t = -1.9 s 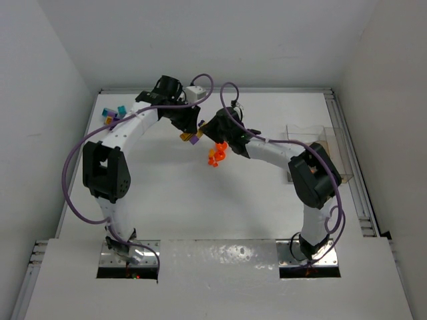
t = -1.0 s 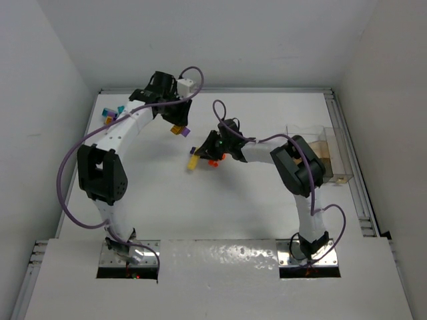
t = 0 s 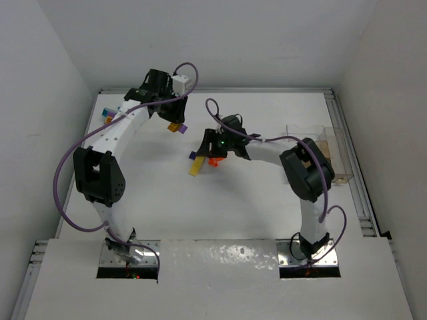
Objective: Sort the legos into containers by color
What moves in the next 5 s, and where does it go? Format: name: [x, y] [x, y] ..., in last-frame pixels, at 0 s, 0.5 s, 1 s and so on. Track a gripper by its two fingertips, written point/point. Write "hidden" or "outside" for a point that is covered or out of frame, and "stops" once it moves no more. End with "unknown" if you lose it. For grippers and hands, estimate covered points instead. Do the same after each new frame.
yellow brick: [174, 126] [182, 128] [188, 129] [189, 131] [189, 133] [191, 133] [191, 133] [191, 134] [192, 135] [190, 134] [187, 133]
purple brick: [182, 129] hidden hidden [197, 130] [198, 132] hidden hidden hidden hidden hidden hidden
robot's left gripper: [179, 118]/[185, 120] [188, 119]/[192, 121] [191, 120]/[195, 122] [193, 122]/[197, 125] [193, 124]/[197, 126] [195, 125]/[199, 127] [195, 125]/[199, 127] [195, 125]/[199, 127] [196, 126]/[200, 128] [192, 124]/[196, 127] [190, 124]/[194, 126]
robot's right gripper: [197, 155]/[206, 156] [187, 148]/[197, 136] [183, 138]/[191, 128] [195, 138]/[205, 126] [200, 144]/[207, 129] [197, 139]/[202, 127] [196, 135]/[199, 128] [197, 135]/[200, 128] [219, 142]/[223, 136] [273, 100]/[280, 100] [306, 121]/[313, 123]

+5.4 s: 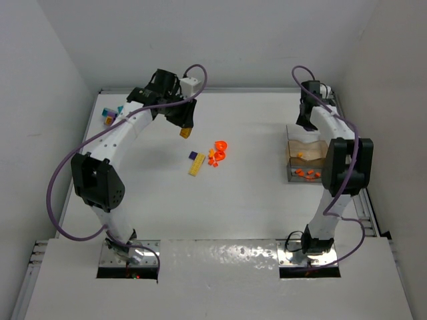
yellow brick: [185, 132] [186, 132] [187, 131] [195, 126] [198, 123] [222, 118] [263, 126] [302, 151] [306, 154] stops
robot's left gripper: [189, 123]/[193, 126] [189, 123]/[193, 126] [189, 123]/[194, 125] [195, 118]/[200, 119] [200, 117]/[205, 117] [193, 115]/[211, 115] [164, 105]/[187, 108] [157, 110]/[180, 114] [158, 112]/[181, 116] [181, 144]/[195, 151] [190, 162]/[203, 171]
robot's right gripper: [306, 125]/[313, 127] [306, 127]/[312, 129] [301, 122]/[314, 125] [206, 127]/[218, 121] [198, 124]/[202, 123] [203, 121]/[205, 121] [297, 125]/[299, 127] [315, 147]/[316, 149] [313, 143]/[318, 151] [310, 128]/[318, 137] [297, 123]/[307, 130]

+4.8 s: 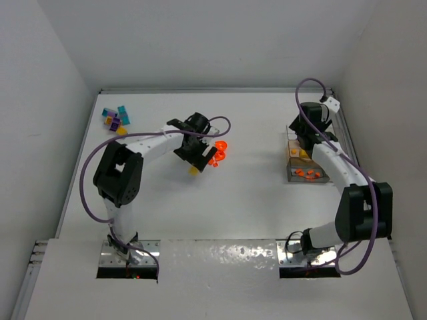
dark purple plate: hidden hidden hidden hidden [211, 135] [211, 135] [211, 136] [209, 137] [209, 138] [236, 141] [270, 135]
robot's left gripper: [188, 161]/[203, 171] [193, 169]/[199, 173] [197, 159]/[200, 162] [196, 143]/[196, 149] [200, 144]/[201, 150] [201, 145]/[201, 151] [200, 145]/[201, 151] [199, 148]/[199, 154] [199, 148]/[199, 154] [198, 140]/[200, 146] [195, 133]/[198, 138]
robot's right gripper: [299, 123]/[309, 130] [299, 123]/[310, 129] [278, 123]/[291, 125] [226, 119]/[237, 118] [212, 130]/[221, 129] [204, 137]/[209, 137] [205, 138]/[208, 138] [205, 128]/[211, 128] [208, 132]/[210, 132] [226, 131]/[227, 131] [290, 116]/[290, 117]

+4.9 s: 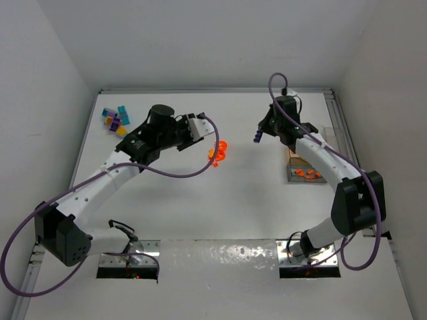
long yellow plate: hidden hidden hidden [195, 135] [196, 136] [199, 139] [201, 142] hidden [268, 133] [305, 144] [303, 154]
dark purple plate: [258, 135] [298, 134] [301, 135] [306, 138] hidden hidden [312, 140] [312, 140] hidden [312, 140] [312, 140]
robot's left gripper: [197, 130]/[199, 136] [190, 137]/[193, 142] [188, 138]/[192, 143] [188, 138]/[192, 143] [190, 138]/[194, 143] [194, 145]/[197, 150] [195, 147]/[198, 152] [190, 140]/[201, 156] [170, 140]/[190, 152] [149, 146]/[171, 152] [149, 142]/[171, 148]
robot's right gripper: [262, 124]/[263, 124] [312, 125]/[312, 126] [316, 128]/[316, 129] [314, 122]/[318, 132] [276, 103]/[286, 108] [210, 132]/[216, 128] [204, 139]/[208, 136] [202, 138]/[203, 138] [286, 124]/[287, 124] [312, 144]/[313, 145] [310, 150]/[310, 151]

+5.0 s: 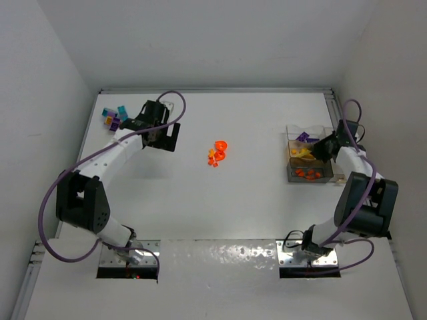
round orange piece: [221, 145] [221, 145] [221, 145] [221, 145] [222, 145] [223, 145] [241, 151] [269, 160] [296, 169] [303, 172] [302, 173]
robot's left gripper: [149, 142]/[171, 147] [150, 143]/[172, 148] [147, 140]/[169, 146] [143, 139]/[165, 145] [143, 138]/[165, 145] [143, 138]/[165, 145] [143, 138]/[165, 144] stops
robot's right gripper: [310, 149]/[310, 150] [315, 138]/[324, 150] [271, 131]/[281, 132] [212, 140]/[228, 133] [215, 145]/[228, 140] [217, 144]/[224, 141] [228, 127]/[236, 125] [299, 149]/[308, 151] [304, 165]/[313, 168] [300, 162]/[317, 166] [261, 137]/[272, 134]

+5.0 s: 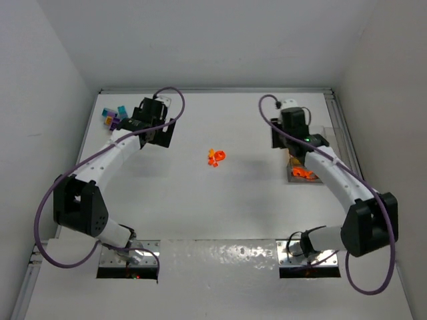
round orange piece: [220, 155] [220, 155] [220, 155] [221, 156] [227, 152] [262, 155] [311, 166] [310, 169] hidden hidden hidden
robot's right gripper: [276, 139]/[285, 137] [218, 152]/[231, 147] [215, 153]/[226, 148] [217, 156]/[226, 152] [219, 154]/[224, 152] [279, 128]/[285, 129] [313, 162]/[318, 165] [309, 164]/[319, 168] [298, 146]/[301, 146] [216, 160]/[225, 154] [217, 170]/[224, 165]

